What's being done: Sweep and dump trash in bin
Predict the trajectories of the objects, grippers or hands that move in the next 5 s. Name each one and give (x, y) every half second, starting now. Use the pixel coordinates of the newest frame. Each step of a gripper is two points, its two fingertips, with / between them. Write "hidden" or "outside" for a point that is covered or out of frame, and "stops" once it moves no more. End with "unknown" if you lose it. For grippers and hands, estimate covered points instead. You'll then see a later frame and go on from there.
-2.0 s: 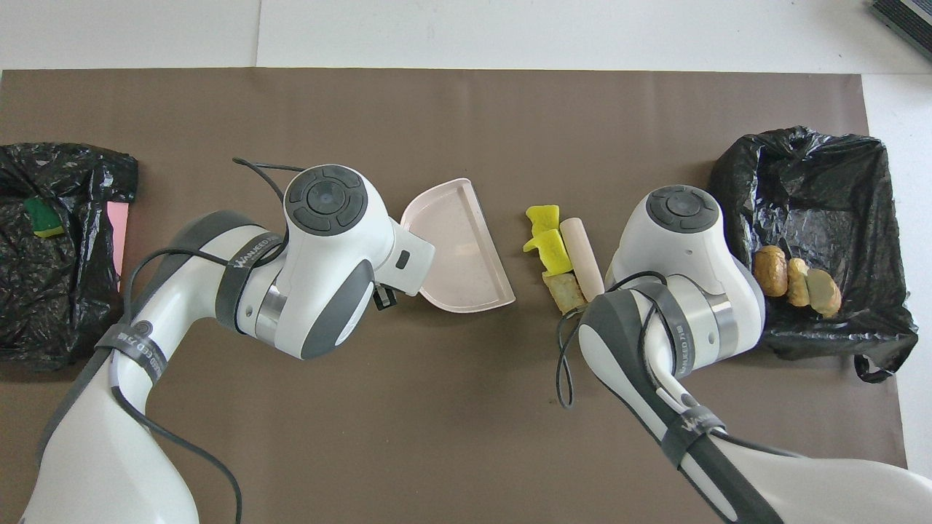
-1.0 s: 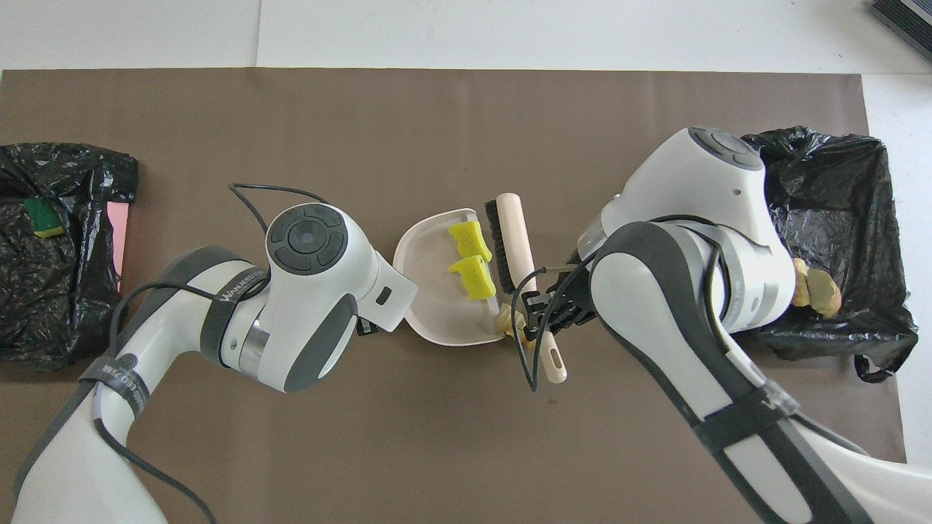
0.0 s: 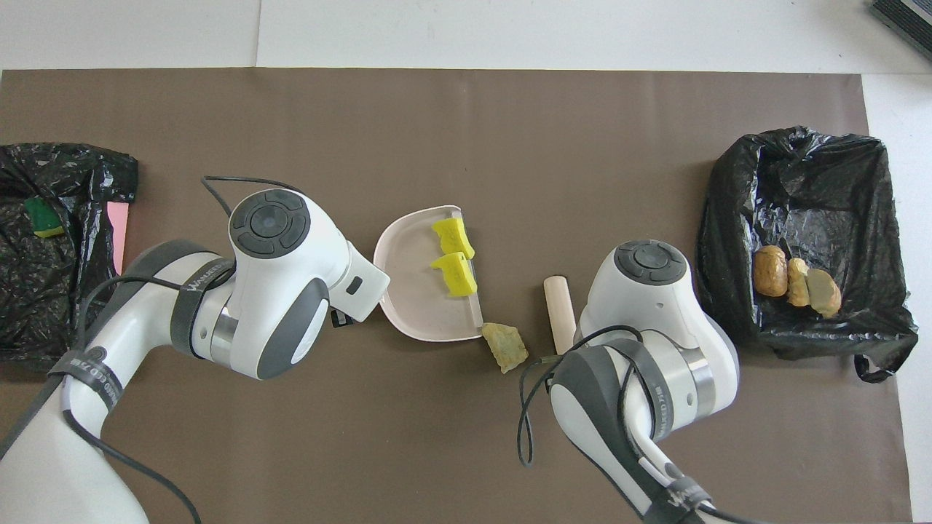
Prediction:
pale pink dustpan: (417, 278) (400, 295) (394, 314) (395, 320) (392, 319) (345, 294) (210, 245) (43, 233) hidden hidden hidden
beige hand brush: (571, 358) (539, 366) (512, 370) (464, 354) (439, 330) (488, 318) (512, 358) (500, 402) (496, 422) (497, 431) (497, 431)
yellow and green sponge: (453, 237) (445, 257) (445, 277) (434, 281) (417, 278) (353, 253) (210, 200) hidden hidden hidden hidden
yellow and green sponge: (454, 274) (440, 295) (435, 315) (414, 316) (390, 313) (334, 292) (199, 248) hidden hidden hidden hidden
croissant piece: (504, 346) (493, 344) (482, 340) (447, 332) (421, 326) (371, 293) (240, 239) (57, 229) hidden hidden (1, 261)
robot's left gripper: (350, 297)/(346, 279) (320, 289)/(319, 271) (328, 322)/(328, 305) (330, 329)/(331, 311) (329, 331)/(328, 314) (280, 320)/(276, 304) (143, 292)/(136, 275) outside outside outside outside
robot's right gripper: (590, 402)/(575, 404) (549, 414)/(534, 414) (523, 417)/(508, 417) (470, 406)/(455, 404) (423, 381)/(407, 378) (502, 372)/(484, 371) (535, 416)/(516, 416) (502, 452)/(486, 451) (511, 474)/(495, 472) (504, 479)/(488, 479) (514, 470)/(467, 468)

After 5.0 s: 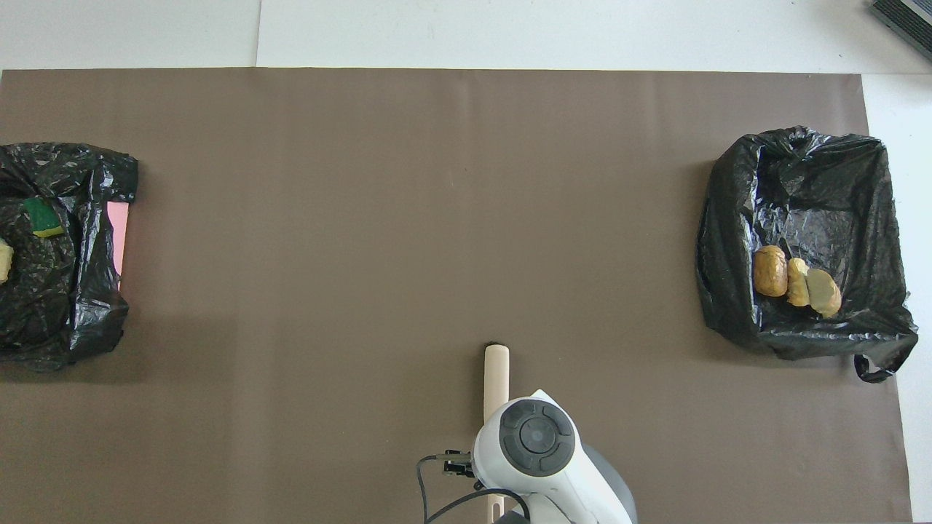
pale pink dustpan: hidden hidden (9, 227) (111, 188) (236, 162) (339, 134) (421, 144) (473, 161) (490, 172) stops
robot's left gripper: outside outside outside (9, 248)/outside (180, 230)/(162, 217) (309, 199)/(291, 192) (402, 209)/(384, 205) (476, 224)/(459, 222) (491, 235)/(474, 235) (502, 230)/(457, 228) (445, 179)/(385, 178)
robot's right gripper: (514, 470)/(467, 468) (551, 376)/(493, 367) (638, 279)/(574, 270) (744, 238)/(671, 232) (840, 257)/(757, 244) (924, 285)/(838, 268) outside/(885, 268) outside/(886, 268) outside/(864, 269) outside/(879, 268) outside/(875, 269)

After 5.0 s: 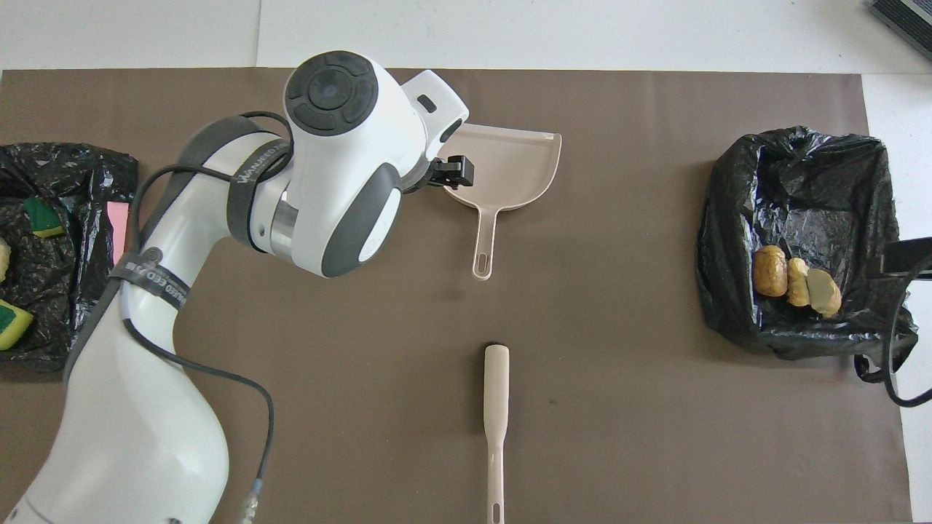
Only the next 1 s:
robot's left gripper: (445, 179)/(385, 178) (315, 191)/(249, 183) (176, 228)/(97, 215)

